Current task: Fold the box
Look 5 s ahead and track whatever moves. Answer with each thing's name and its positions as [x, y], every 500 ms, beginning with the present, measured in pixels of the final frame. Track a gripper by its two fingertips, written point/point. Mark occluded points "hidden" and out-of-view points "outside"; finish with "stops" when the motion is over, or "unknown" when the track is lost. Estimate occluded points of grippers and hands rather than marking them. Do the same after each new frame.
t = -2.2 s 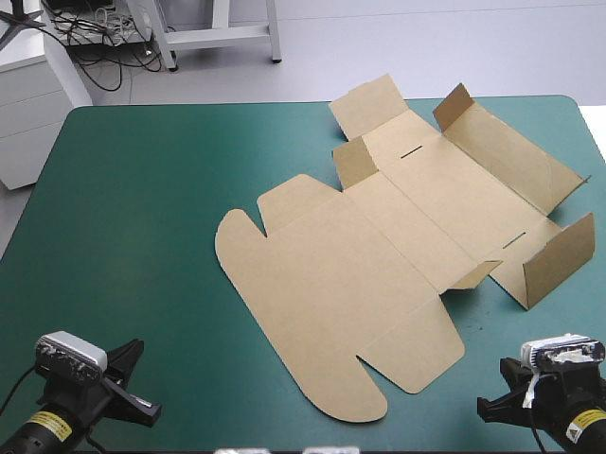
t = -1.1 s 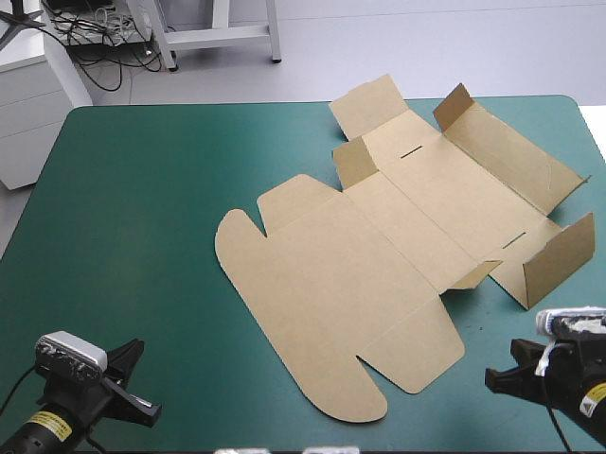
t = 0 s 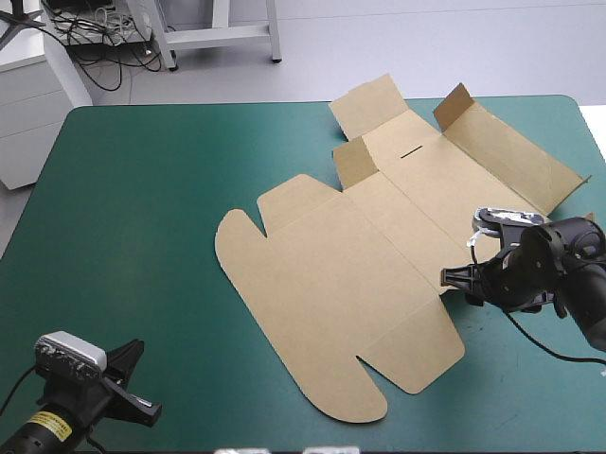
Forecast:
brown cardboard box: [398, 244] [398, 244] [398, 244] [398, 244] [398, 245] [396, 257] [375, 258] [337, 276] [292, 310] [295, 314] [296, 317]
right gripper: [467, 300]/[511, 301] [462, 289]/[502, 299] [458, 278]/[492, 297] [461, 272]/[482, 287] [467, 276]/[473, 280] [467, 272]/[473, 275] [448, 227]/[454, 227] [388, 212]/[393, 208] [313, 219]/[315, 214] [308, 221]/[311, 211] [333, 194]/[338, 179]

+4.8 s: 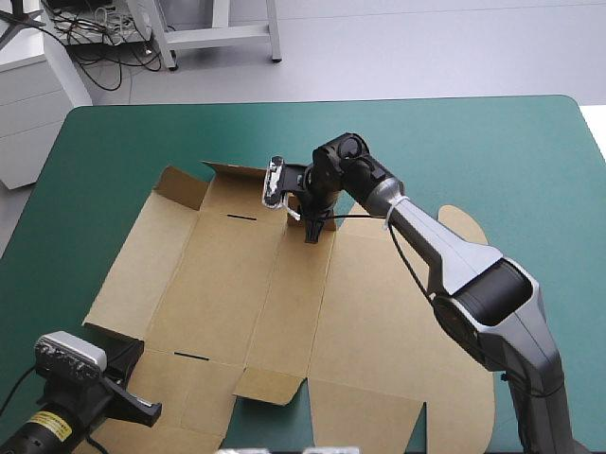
left gripper: [138, 340]/[143, 348] [138, 340]/[143, 348] [140, 338]/[145, 346] [137, 272]/[141, 280] [77, 193]/[79, 201] [8, 213]/[10, 223] [27, 227]/[24, 239] [79, 240]/[65, 252] [133, 267]/[110, 279] [161, 285]/[138, 291] [167, 288]/[160, 291]
right gripper: [305, 221]/[308, 210] [385, 155]/[395, 134] [549, 223]/[566, 212] [536, 318]/[551, 304] [530, 317]/[546, 303] stops

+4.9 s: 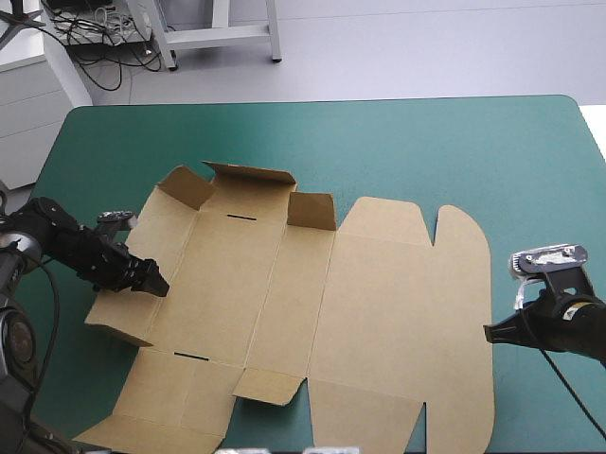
brown cardboard box: [296, 316] [297, 312] [316, 300] [328, 294] [346, 294] [356, 292] [365, 294] stops
left gripper: [168, 291]/[161, 294] [163, 276]/[158, 279] [210, 208]/[207, 207] [283, 168]/[282, 163] [320, 171]/[320, 166] [330, 173]/[330, 167] [342, 178]/[342, 172] [346, 180]/[346, 174] stops
right gripper: [528, 314]/[544, 300] [528, 314]/[544, 300] [528, 314]/[544, 300] [528, 314]/[544, 300] [527, 313]/[544, 299] [527, 306]/[543, 291] [526, 300]/[543, 285] [514, 301]/[523, 288] [496, 306]/[497, 287] [492, 250]/[492, 233] [490, 181]/[492, 169]

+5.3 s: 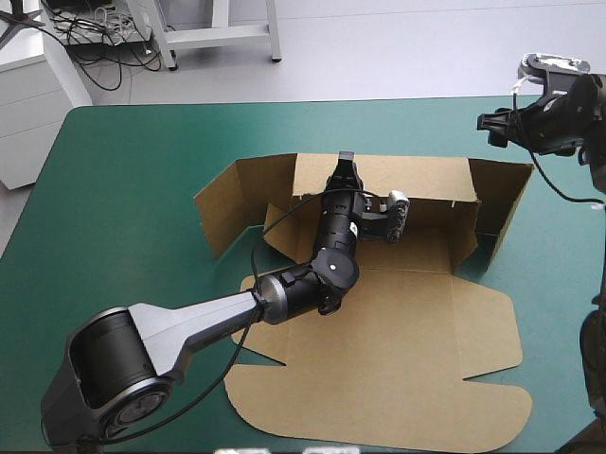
right gripper: [490, 141]/[492, 132] [487, 161]/[490, 153] [485, 181]/[488, 173] [482, 206]/[484, 198] [478, 235]/[481, 226] [482, 239]/[483, 226] [494, 204]/[496, 185] [507, 169]/[509, 144] [497, 162]/[500, 140] [480, 162]/[485, 147] [477, 185]/[480, 175]

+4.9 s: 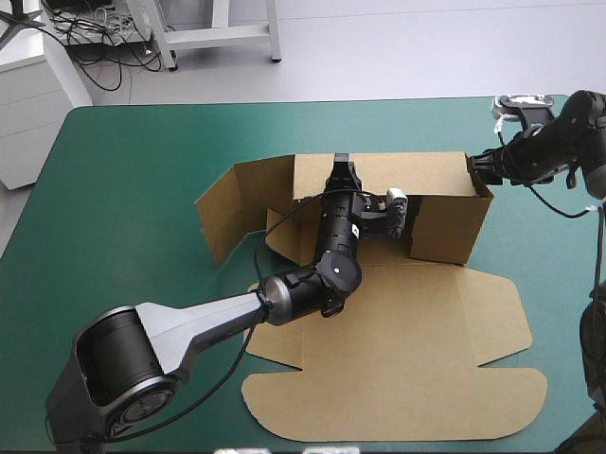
brown cardboard box: [372, 290] [371, 290] [367, 291] [367, 292] [367, 291] [366, 291] [364, 290] [362, 289] [359, 288] [355, 288] [354, 285]
left gripper: [349, 177]/[349, 171] [349, 177]/[349, 171] [349, 177]/[349, 171] [349, 177]/[349, 171] [349, 177]/[349, 171] [346, 176]/[346, 171] [343, 176]/[343, 170] [341, 175]/[341, 169] [343, 175]/[343, 169] [348, 180]/[349, 165] [351, 181]/[353, 154]
right gripper: [477, 182]/[481, 171] [474, 206]/[477, 195] [475, 239]/[477, 225] [474, 248]/[476, 233] [462, 239]/[459, 221] [447, 232]/[439, 215] [443, 227]/[435, 210] [443, 223]/[440, 202] [438, 219]/[442, 194] [426, 214]/[435, 192] [418, 202]/[428, 190]

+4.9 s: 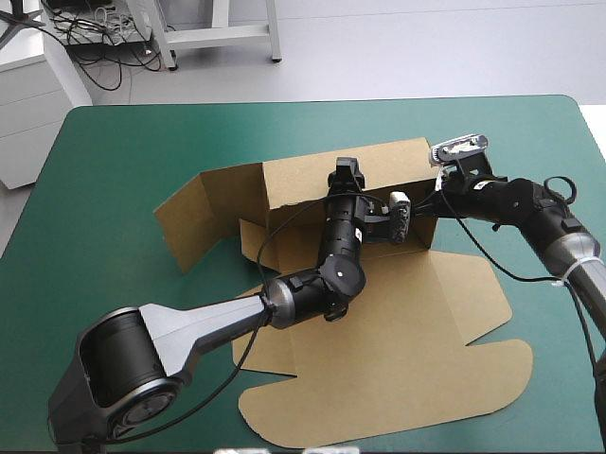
brown cardboard box: [351, 288] [361, 279] [366, 278] [361, 286] [356, 294] [356, 284] [354, 277] [354, 277] [354, 277] [361, 276] [362, 235]
left gripper: [352, 185]/[353, 160] [349, 171]/[351, 142] [304, 161]/[307, 139] [194, 158]/[196, 161] [84, 154]/[86, 182] [69, 161]/[71, 189] [72, 167]/[74, 189] [59, 193]/[59, 210] [61, 194]/[61, 211] [60, 195]/[60, 212] [58, 200]/[58, 216]
right gripper: [417, 207]/[428, 193] [421, 191]/[429, 182] [422, 183]/[428, 178] [420, 188]/[426, 183] [418, 193]/[425, 188] [423, 164]/[438, 157] [437, 150]/[462, 150] [413, 182]/[441, 180] [405, 195]/[433, 191] [417, 192]/[426, 189] [438, 161]/[446, 158]

